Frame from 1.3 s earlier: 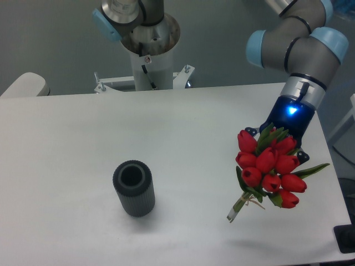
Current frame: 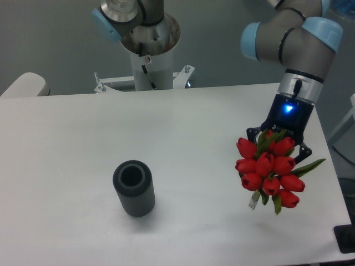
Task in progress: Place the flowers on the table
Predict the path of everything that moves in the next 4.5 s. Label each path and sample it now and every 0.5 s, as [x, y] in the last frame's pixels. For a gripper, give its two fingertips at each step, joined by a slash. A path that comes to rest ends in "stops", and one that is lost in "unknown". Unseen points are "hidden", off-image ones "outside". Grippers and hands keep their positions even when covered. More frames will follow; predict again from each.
red tulip bouquet: [270, 171] [256, 174] [238, 172] [227, 170] [225, 170] [224, 172] [222, 175] [221, 178] stops
gripper: [267, 183]/[256, 179] [265, 182]/[255, 178] [252, 169]/[244, 164] [238, 164]/[231, 159] [237, 163]/[231, 158] [235, 169]/[229, 163] [231, 172]/[226, 167] [235, 178]/[222, 165] [258, 188]/[237, 167] [285, 202]/[260, 177]

